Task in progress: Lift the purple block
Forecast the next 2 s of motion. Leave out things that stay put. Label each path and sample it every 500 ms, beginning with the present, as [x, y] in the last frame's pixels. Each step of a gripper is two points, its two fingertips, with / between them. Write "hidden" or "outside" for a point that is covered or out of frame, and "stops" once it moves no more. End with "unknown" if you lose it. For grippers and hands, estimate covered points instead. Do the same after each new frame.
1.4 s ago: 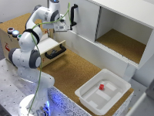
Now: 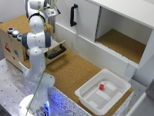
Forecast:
gripper: [45, 20]/[38, 22] [43, 21]/[36, 23] [41, 21]/[34, 23] [40, 22]/[37, 22] [42, 23]/[39, 24]

